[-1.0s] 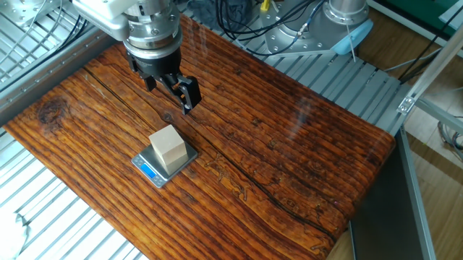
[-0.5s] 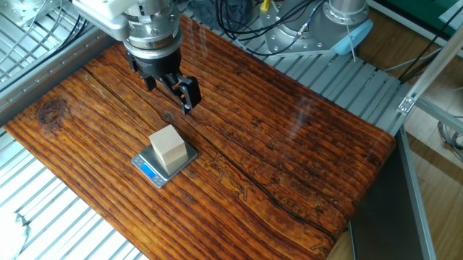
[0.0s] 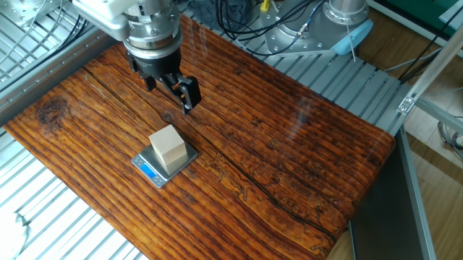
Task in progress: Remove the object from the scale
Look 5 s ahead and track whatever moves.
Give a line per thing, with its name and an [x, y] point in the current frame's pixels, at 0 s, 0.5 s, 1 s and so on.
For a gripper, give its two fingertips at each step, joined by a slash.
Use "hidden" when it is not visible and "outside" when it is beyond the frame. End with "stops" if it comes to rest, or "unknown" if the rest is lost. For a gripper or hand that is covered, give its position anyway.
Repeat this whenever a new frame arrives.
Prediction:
gripper: [185, 107]/[154, 86] [173, 100]/[172, 100] [182, 98]/[181, 97] [187, 100]/[186, 100] [186, 109]/[185, 109] [185, 109]/[184, 109] [184, 107]/[183, 107] [173, 111]/[170, 107] [167, 130]/[153, 112] [170, 141]/[150, 118] [174, 142]/[149, 118]

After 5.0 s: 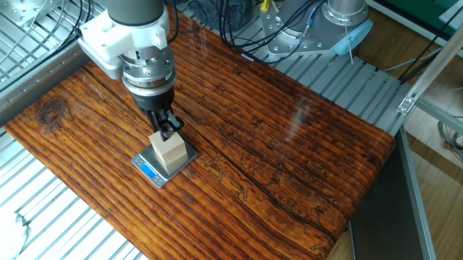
wooden cube: [169, 148] [169, 148] [169, 148] [169, 148] [169, 148] [170, 149] [170, 140] [182, 152] [192, 172] [196, 185] [202, 196]
gripper: [174, 142]/[149, 118] [175, 143]/[150, 120] [176, 144]/[153, 122] [174, 150]/[151, 129] [173, 155]/[151, 136] [175, 152]/[159, 139] [168, 142]/[168, 142] [177, 146]/[177, 146] [191, 169]/[191, 169] [205, 190]/[184, 170] [202, 191]/[191, 181]

